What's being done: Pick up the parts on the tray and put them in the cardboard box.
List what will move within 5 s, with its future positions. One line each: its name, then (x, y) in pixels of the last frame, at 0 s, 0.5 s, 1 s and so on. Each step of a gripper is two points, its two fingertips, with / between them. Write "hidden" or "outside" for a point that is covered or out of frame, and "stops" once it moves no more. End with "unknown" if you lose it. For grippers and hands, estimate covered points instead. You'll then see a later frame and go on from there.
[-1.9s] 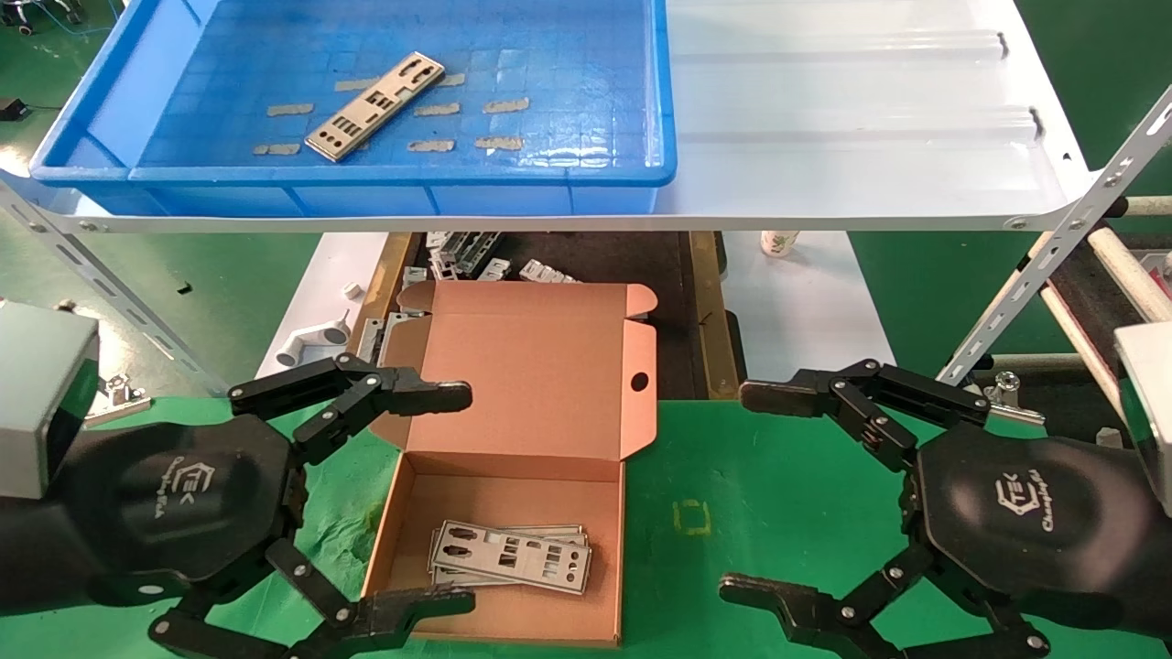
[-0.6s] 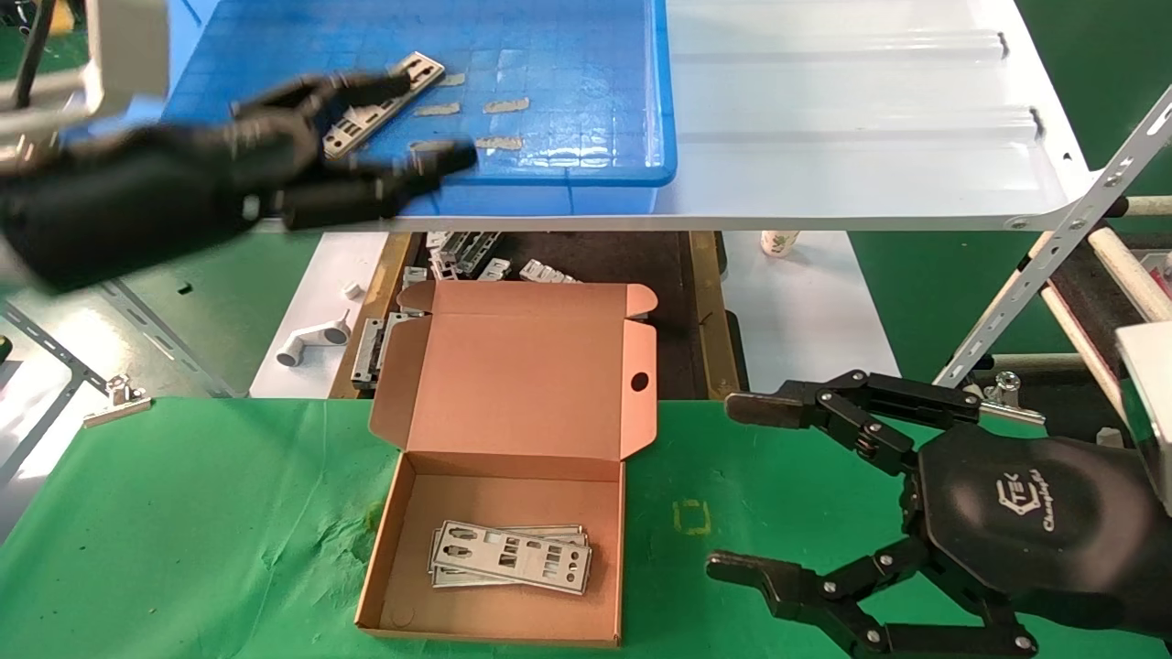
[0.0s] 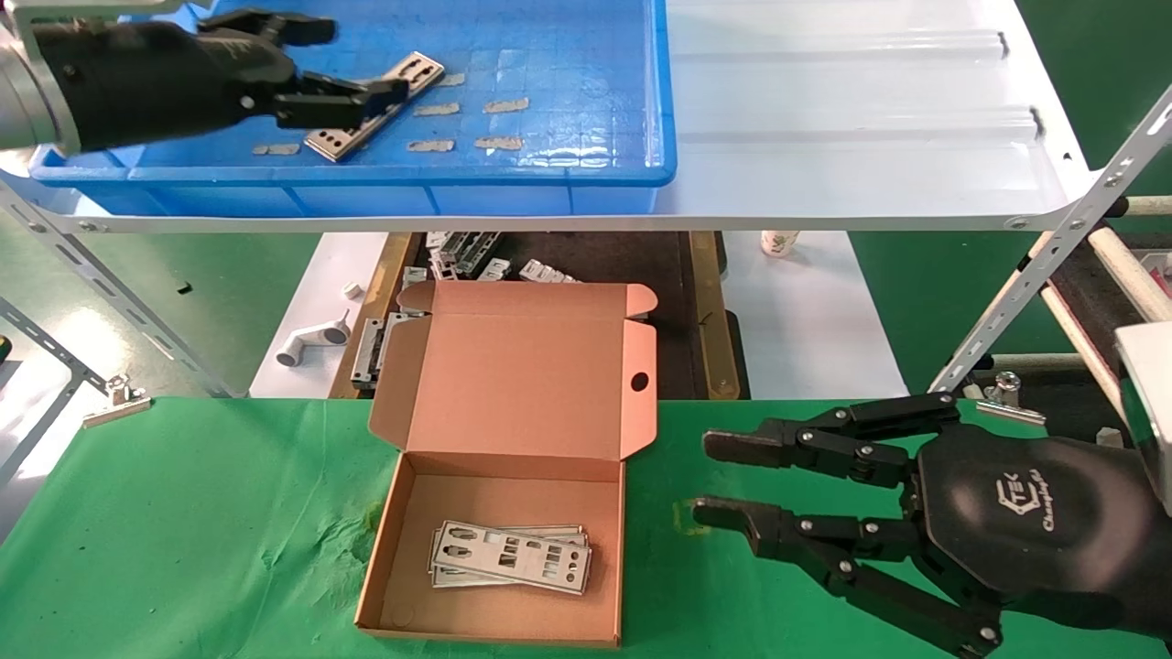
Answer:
silver metal I/O shield plate: (375, 104) (375, 104) (375, 104) (375, 104) (375, 106) (370, 88) (341, 31) (387, 165) (434, 300) (478, 441) (508, 539)
left gripper: (335, 29)/(407, 90) (333, 48)/(408, 106) (346, 57)/(421, 110) (364, 62)/(425, 104) (379, 75)/(416, 95) (375, 55)/(412, 77) (357, 2)/(392, 18) (411, 136)/(429, 173) (465, 270)/(465, 328) (505, 412)/(495, 475) (529, 513)/(515, 568)
right gripper: (705, 445)/(694, 511) (701, 467)/(698, 485) stops

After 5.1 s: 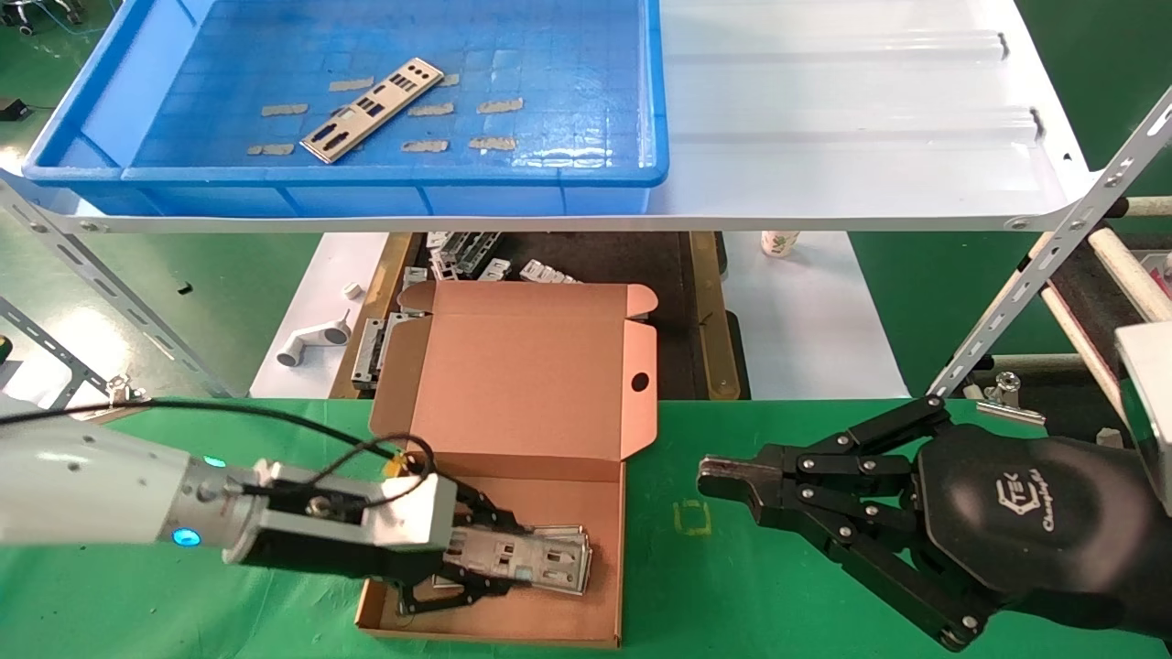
silver metal I/O shield plate: (513, 556) (511, 566) (507, 576) (503, 585) stops
left gripper: (533, 531)/(518, 584) (535, 529)/(531, 586) (528, 492)/(526, 580) (521, 454)/(520, 575) (522, 425)/(529, 566) (513, 406)/(527, 562) (493, 395)/(504, 575) (470, 397)/(473, 602) stops
right gripper: (701, 467)/(698, 485) (701, 467)/(698, 485) (701, 465)/(697, 487) (701, 464)/(696, 488) (703, 447)/(694, 509) (721, 412)/(703, 556) (738, 395)/(718, 582) stops

